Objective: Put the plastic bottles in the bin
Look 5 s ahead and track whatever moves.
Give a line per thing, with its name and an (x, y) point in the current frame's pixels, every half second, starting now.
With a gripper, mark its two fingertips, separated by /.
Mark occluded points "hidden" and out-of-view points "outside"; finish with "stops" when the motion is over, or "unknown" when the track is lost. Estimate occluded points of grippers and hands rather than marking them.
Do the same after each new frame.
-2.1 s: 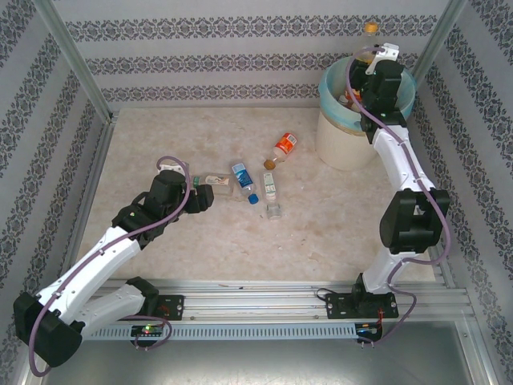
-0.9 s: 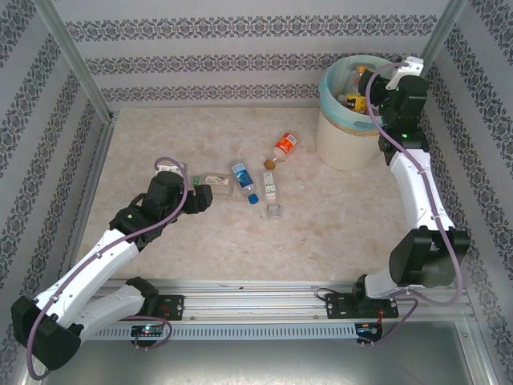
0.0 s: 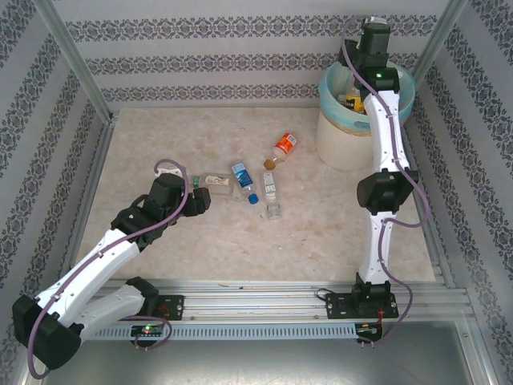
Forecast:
yellow-capped plastic bottle: (355, 87) (355, 93) (357, 97) (357, 97) (357, 97) hidden (357, 98) stops
clear bottle with white label: (271, 195) (271, 195) (271, 195) (271, 195) (271, 195) (271, 195) (271, 195) (271, 194) (272, 194) (273, 197) (297, 158)
robot's left gripper: (181, 196)/(205, 194) (183, 198)/(207, 195) (182, 199)/(205, 197) (180, 199)/(204, 197) (179, 199)/(203, 197) (173, 198)/(198, 196) (177, 201)/(202, 200) (183, 205)/(207, 205) (186, 202)/(211, 202) (193, 201)/(216, 202) (194, 201)/(217, 201)
robot's right gripper: (351, 47)/(368, 51) (360, 65)/(363, 66) (361, 87)/(363, 87) (360, 94)/(363, 95) (358, 87)/(369, 89) (326, 101)/(347, 100) (275, 175)/(294, 172) (262, 183)/(281, 180) (261, 182)/(281, 180) (259, 183)/(284, 183) (264, 183)/(278, 183)

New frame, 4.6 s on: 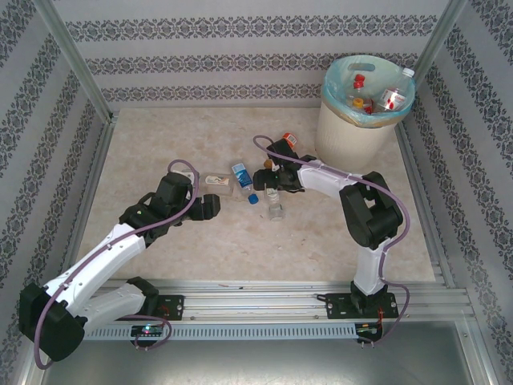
clear bottle with white label: (273, 197) (303, 148) (333, 99) (363, 50) hidden hidden hidden (370, 90) stops
robot's left gripper: (193, 201)/(216, 202) (195, 200)/(218, 201) (229, 141)/(252, 144) (309, 111)/(329, 120) (321, 119)/(341, 129) (316, 127)/(336, 136) (294, 120)/(318, 130) (201, 155)/(229, 159) (164, 211)/(191, 208) (159, 223)/(184, 216) (161, 223)/(186, 217)
robot's right gripper: (259, 184)/(282, 183) (266, 181)/(279, 180) (297, 106)/(314, 105) (357, 46)/(376, 47) (360, 48)/(385, 47) (362, 56)/(391, 56) (338, 52)/(365, 51) (234, 139)/(250, 121) (206, 182)/(218, 167) (204, 191)/(217, 174) (211, 195)/(220, 180)

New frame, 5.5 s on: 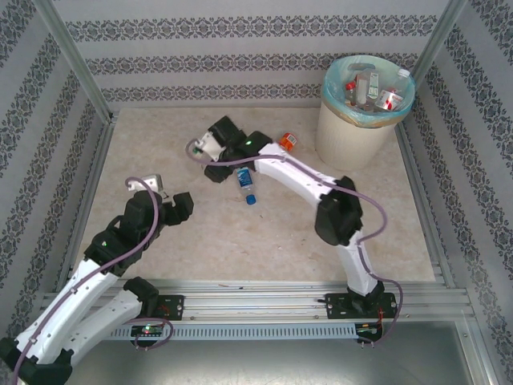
clear bottle with green neck: (215, 154) (277, 101) (334, 53) (357, 50) (356, 72) (352, 85) (349, 89) stops
bottle with blue label and cap: (245, 182) (245, 182) (245, 182) (245, 182) (245, 182) (245, 182) (245, 182) (245, 182) (245, 182) (245, 182) (253, 174)
robot's left gripper: (161, 201)/(187, 196) (221, 143)/(244, 145) (275, 130)/(297, 137) (290, 131)/(313, 139) (290, 131)/(313, 140) (287, 137)/(310, 146) (284, 139)/(307, 147) (264, 143)/(288, 152) (223, 166)/(250, 174) (194, 191)/(221, 197) (190, 195)/(217, 199)
robot's right gripper: (212, 172)/(222, 160) (282, 92)/(299, 85) (326, 67)/(345, 64) (347, 52)/(365, 52) (343, 67)/(367, 67) (350, 67)/(365, 67) (347, 79)/(359, 80) (374, 51)/(393, 53) (314, 126)/(332, 126) (253, 180)/(272, 176) (247, 201)/(262, 199)

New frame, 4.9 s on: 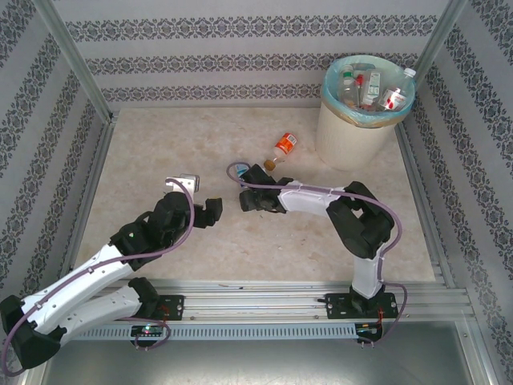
bottle with blue label and cap: (245, 182) (286, 143) (326, 105) (366, 66) (357, 72) (348, 78) (342, 82) stops
robot's left gripper: (190, 194)/(217, 199) (189, 190)/(217, 196) (196, 164)/(226, 182) (205, 166)/(235, 183) (203, 169)/(232, 185) (201, 171)/(231, 186) (201, 171)/(231, 186) (196, 172)/(227, 186) (193, 172)/(224, 185) stops
robot's right gripper: (247, 201)/(263, 198) (253, 201)/(254, 201) (289, 172)/(292, 172) (351, 94)/(354, 96) (345, 85)/(347, 89) (349, 88)/(355, 98) (359, 81)/(371, 88) (335, 73)/(343, 74) (345, 94)/(351, 96) (355, 54)/(362, 57) (311, 99)/(328, 101)

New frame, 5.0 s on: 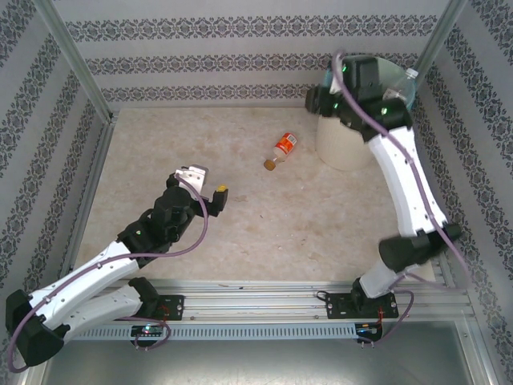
bottle with orange label: (282, 149) (282, 149) (281, 149) (275, 145) (269, 139) (266, 131) (264, 122) (262, 115) hidden hidden hidden
robot's left gripper: (190, 175)/(221, 186) (195, 181)/(224, 191) (190, 182)/(220, 191) (191, 182)/(221, 191) (195, 185)/(224, 194) (197, 185)/(226, 194) (196, 180)/(226, 190) (189, 175)/(220, 184) (189, 177)/(220, 185) stops
robot's right gripper: (312, 98)/(329, 99) (279, 146)/(302, 148) (267, 164)/(287, 172) (270, 159)/(286, 167) (271, 154)/(283, 158) (265, 154)/(274, 156) (260, 153)/(268, 154) (258, 140)/(266, 140) (307, 105)/(316, 107) (373, 74)/(384, 77) (359, 92)/(378, 95)

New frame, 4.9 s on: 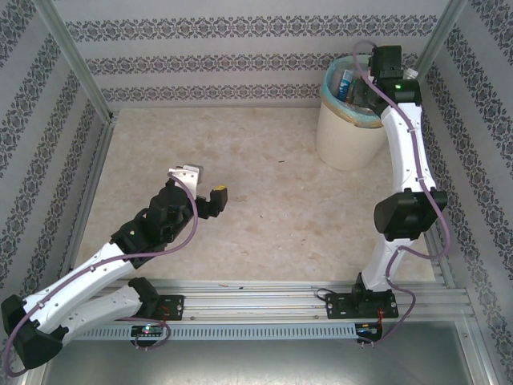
robot's left gripper: (192, 178)/(222, 186) (193, 179)/(222, 186) (192, 179)/(222, 186) (195, 181)/(225, 188) (196, 181)/(225, 188) (196, 181)/(225, 188) (193, 182)/(223, 189) (192, 185)/(221, 192) (192, 188)/(221, 196) (193, 188)/(222, 195) (171, 172)/(204, 176)
robot's right gripper: (361, 95)/(375, 97) (359, 83)/(379, 87) (385, 78)/(404, 83) (407, 85)/(423, 93) (398, 91)/(407, 96) (398, 93)/(405, 96) (397, 95)/(404, 98) (397, 96)/(403, 99) (396, 97)/(403, 100) (389, 88)/(402, 94) (344, 145)/(365, 147)

